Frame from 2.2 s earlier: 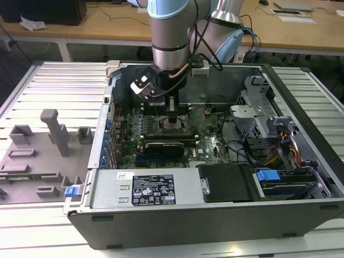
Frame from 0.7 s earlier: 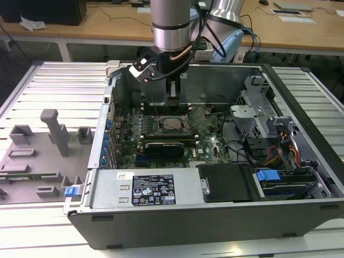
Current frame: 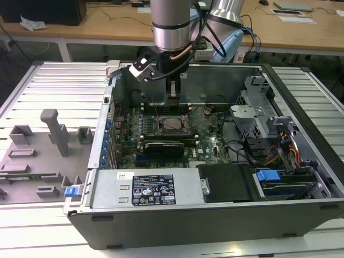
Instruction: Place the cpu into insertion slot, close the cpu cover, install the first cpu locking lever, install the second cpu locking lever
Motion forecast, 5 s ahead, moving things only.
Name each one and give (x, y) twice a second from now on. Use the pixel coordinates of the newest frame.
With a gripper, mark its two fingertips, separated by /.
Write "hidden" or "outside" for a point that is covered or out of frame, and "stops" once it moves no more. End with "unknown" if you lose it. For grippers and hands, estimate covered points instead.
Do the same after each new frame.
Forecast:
gripper: (174, 111)/(174, 111) (174, 111)/(174, 111) (175, 111)/(175, 111) (182, 111)/(181, 111) (190, 111)/(190, 111) (203, 111)/(203, 111) (208, 111)/(208, 111) (210, 113)/(210, 113) stops

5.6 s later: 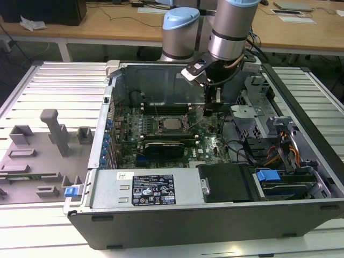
metal CPU socket cover: (195, 118) (193, 117) (192, 115) (189, 114) (185, 113) (183, 113) (177, 120) (173, 125) stops
gripper: (208, 116)/(208, 116) (205, 116)/(205, 116) (203, 116)/(203, 116) (199, 116)/(199, 116) (195, 116)/(195, 116) (191, 116)/(191, 116) (188, 116)/(188, 116) (188, 116)/(188, 116) (188, 116)/(188, 116) (186, 117)/(186, 116) (182, 117)/(182, 117)

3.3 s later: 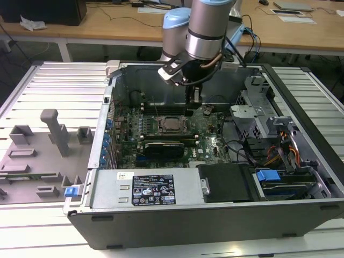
gripper: (188, 116)/(188, 116) (189, 116)/(189, 116) (187, 116)/(187, 116) (183, 117)/(183, 117) (179, 117)/(179, 117) (174, 117)/(174, 117) stops

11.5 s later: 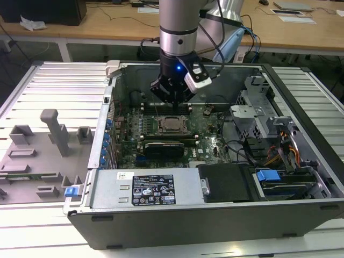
gripper: (175, 114)/(175, 114) (175, 112)/(175, 112) (175, 112)/(175, 112) (175, 112)/(175, 112) (174, 112)/(174, 112) (166, 112)/(166, 112) (160, 112)/(160, 112) (154, 112)/(153, 112) (151, 111)/(151, 111) (149, 107)/(149, 107) (148, 101)/(148, 101)

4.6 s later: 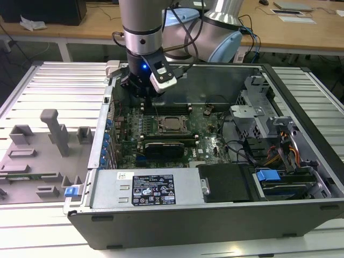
thin metal CPU locking lever: (155, 108) (155, 108) (155, 108) (163, 109) (168, 110) (170, 111) stops
gripper: (149, 106)/(149, 106) (148, 100)/(148, 100) (149, 100)/(148, 100) (154, 100)/(154, 100) (164, 100)/(164, 100) (169, 100)/(169, 100) (173, 101)/(172, 101) (175, 101)/(174, 101) (174, 102)/(174, 102) (174, 104)/(174, 104) (174, 106)/(174, 106)

